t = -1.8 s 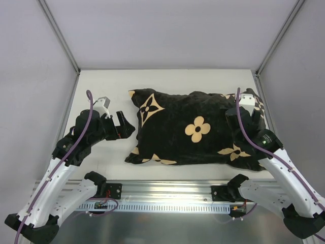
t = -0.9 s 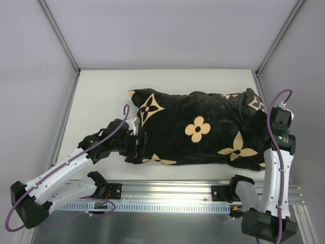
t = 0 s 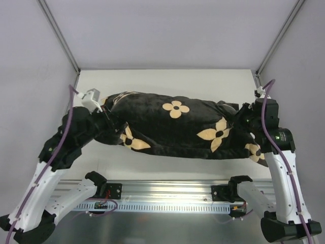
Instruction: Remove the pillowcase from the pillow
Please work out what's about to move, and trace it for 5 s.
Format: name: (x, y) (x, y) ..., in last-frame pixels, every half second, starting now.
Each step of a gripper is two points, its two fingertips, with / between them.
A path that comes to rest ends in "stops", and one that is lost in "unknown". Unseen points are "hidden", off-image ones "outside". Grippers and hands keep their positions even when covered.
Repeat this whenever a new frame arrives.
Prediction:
black pillowcase with tan flowers: (178, 127) (176, 133) (171, 135) (171, 135) (170, 134) (169, 133) (153, 141) (156, 112) (157, 98) (157, 94) (144, 104)
robot's left gripper: (124, 120)/(125, 120) (108, 123)/(109, 123) (110, 123)/(110, 123) (110, 119)/(111, 119) (111, 116)/(112, 116) (103, 106)/(103, 106) (72, 124)/(72, 124) (92, 83)/(108, 74) (90, 87)/(107, 78) (114, 105)/(130, 101) (116, 106)/(132, 103)
robot's right gripper: (230, 120)/(230, 120) (226, 120)/(227, 120) (220, 128)/(237, 133) (217, 151)/(233, 154) (215, 164)/(223, 166) (234, 135)/(234, 135) (230, 143)/(230, 143) (205, 74)/(217, 80) (213, 87)/(228, 94) (200, 96)/(207, 99) (164, 128)/(173, 127)

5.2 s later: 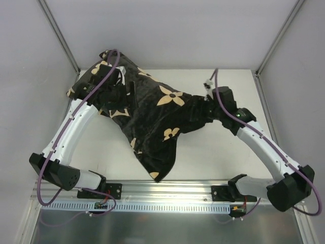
black pillowcase with tan flowers: (138, 109) (137, 109) (137, 109) (137, 109) (136, 108) (136, 108) (137, 111) (139, 116) (141, 117) stops
white pillow: hidden hidden hidden hidden hidden hidden (139, 109) (141, 114) (142, 115) (143, 116) (143, 117)
robot's left gripper: (122, 108)/(138, 106) (154, 118)/(167, 124) (155, 114)/(160, 116) (155, 112)/(155, 112) (147, 102)/(147, 102) (146, 102)/(146, 102) (133, 95)/(133, 95) (139, 100)/(139, 100) (144, 104)/(144, 104) (143, 104)/(143, 104) (141, 103)/(141, 103)
robot's right gripper: (182, 117)/(193, 118) (194, 125)/(207, 128) (195, 126)/(208, 130) (194, 127)/(207, 131) (166, 123)/(179, 125) (160, 117)/(160, 117) (185, 131)/(185, 131) (191, 132)/(203, 134) (169, 108)/(186, 107) (194, 111)/(194, 111) (189, 121)/(189, 121)

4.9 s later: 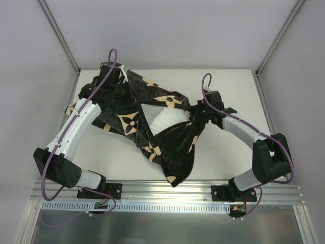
robot's left gripper: (140, 103)/(140, 103) (149, 99)/(161, 99) (177, 118)/(184, 121) (174, 123)/(188, 127) (171, 121)/(187, 125) (178, 123)/(178, 123) (175, 121)/(175, 121) (175, 122)/(175, 122) (175, 119)/(175, 119) (160, 118)/(160, 118) (163, 105)/(163, 105)
robot's right gripper: (191, 119)/(191, 119) (185, 125)/(185, 125) (188, 122)/(188, 122) (191, 126)/(191, 126) (191, 126)/(191, 126) (194, 129)/(194, 129) (191, 129)/(193, 130) (184, 121)/(198, 121) (197, 117)/(197, 117) (192, 115)/(192, 115) (192, 129)/(192, 129)

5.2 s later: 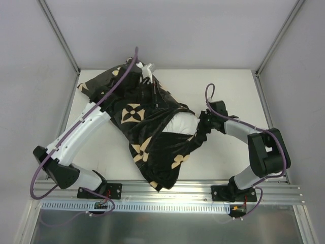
black pillowcase with tan flowers: (143, 122) (140, 120) (138, 120) (137, 120) (137, 120) (136, 113) (135, 110) (136, 107) (135, 106) (132, 106) (125, 104)
white pillow: (146, 119) (143, 118) (141, 118) (140, 118) (140, 116) (139, 109) (139, 105) (140, 103) (139, 102) (137, 101) (129, 98)
robot's left gripper: (168, 107)/(168, 107) (174, 125)/(190, 128) (175, 123)/(192, 126) (179, 124)/(179, 124) (177, 114)/(177, 114) (174, 105)/(174, 105) (181, 96)/(181, 96) (182, 90)/(182, 90) (179, 87)/(179, 87) (171, 82)/(171, 82) (148, 68)/(148, 68)
robot's right gripper: (191, 130)/(191, 130) (185, 122)/(185, 122) (179, 119)/(179, 119) (179, 120)/(179, 120) (182, 123)/(182, 123) (178, 112)/(178, 112) (185, 115)/(197, 116) (169, 134)/(181, 133) (171, 143)/(171, 143) (171, 156)/(171, 156) (178, 153)/(178, 153)

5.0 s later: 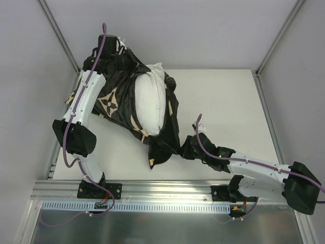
black pillowcase with tan flowers: (125, 104) (123, 102) (121, 100) (123, 101) (124, 102) (134, 107) (154, 111) (162, 113) (162, 113) (161, 113) (160, 115)
white pillow: (129, 98) (126, 97) (127, 99) (129, 101) (132, 102) (146, 107) (167, 112) (176, 113) stops
robot's left gripper: (150, 69)/(150, 69) (137, 61)/(137, 61) (161, 82)/(161, 82) (170, 87)/(170, 87) (171, 88)/(171, 88) (172, 91)/(176, 87) (140, 88)/(151, 79) (106, 119)/(119, 108) (103, 121)/(110, 105) (112, 118)/(113, 109) (99, 105)/(99, 105)
robot's right gripper: (178, 152)/(178, 152) (169, 147)/(169, 147) (175, 141)/(188, 141) (171, 125)/(186, 124) (153, 119)/(166, 118) (165, 116)/(165, 116) (208, 125)/(208, 125) (218, 125)/(218, 125) stops

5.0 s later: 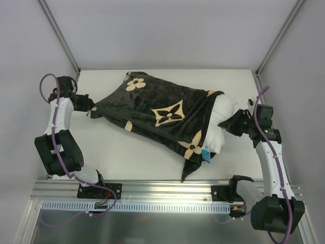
black pillowcase with tan flowers: (160, 115) (165, 116) (166, 125) (166, 125) (165, 125) (161, 131) (160, 135) stops
white pillow: (177, 113) (184, 113) (184, 123) (185, 125) (185, 125) (183, 131) (183, 134) (183, 134) (184, 134) (184, 131) (184, 131)
robot's left gripper: (94, 106)/(94, 106) (85, 118)/(85, 118) (88, 132)/(88, 132) (89, 117)/(97, 101) (133, 103)/(141, 97) (131, 120)/(134, 118) (112, 113)/(124, 102) (121, 108)/(122, 108) (117, 103)/(117, 103) (118, 104)/(118, 104) (121, 104)/(121, 104)
robot's right gripper: (220, 125)/(220, 125) (240, 107)/(240, 107) (235, 126)/(235, 127) (227, 101)/(240, 112) (212, 102)/(216, 103) (204, 116)/(204, 116) (204, 120)/(204, 120) (202, 121)/(209, 122) (230, 110)/(243, 121) (219, 103)/(227, 113) (213, 100)/(222, 109)

